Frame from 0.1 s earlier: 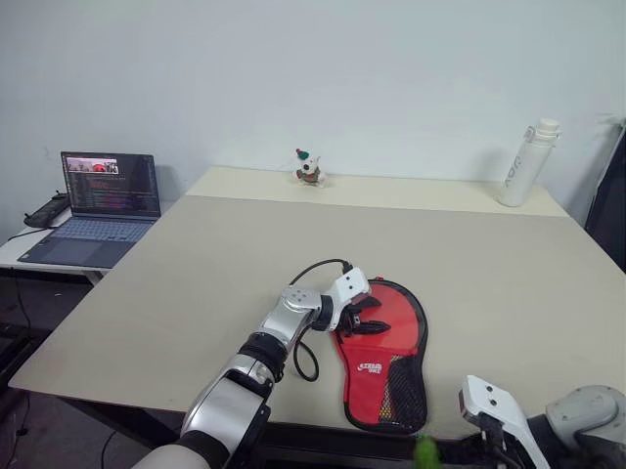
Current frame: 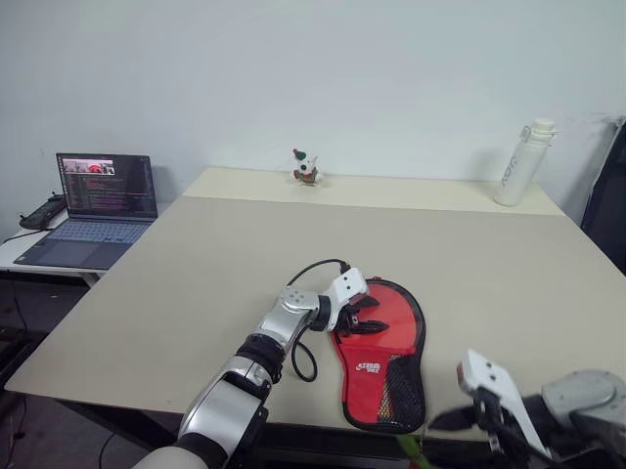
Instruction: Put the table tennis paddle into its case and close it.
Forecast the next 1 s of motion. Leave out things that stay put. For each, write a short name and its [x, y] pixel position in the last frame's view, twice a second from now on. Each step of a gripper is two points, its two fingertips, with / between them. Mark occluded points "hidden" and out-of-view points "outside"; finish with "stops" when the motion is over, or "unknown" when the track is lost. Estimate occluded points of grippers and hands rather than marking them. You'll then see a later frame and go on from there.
left gripper: [379, 303]/[389, 326] [322, 295]/[337, 317] [278, 285]/[296, 305]
right gripper: [428, 425]/[432, 429] [426, 342]/[424, 352] [434, 274]/[426, 288]

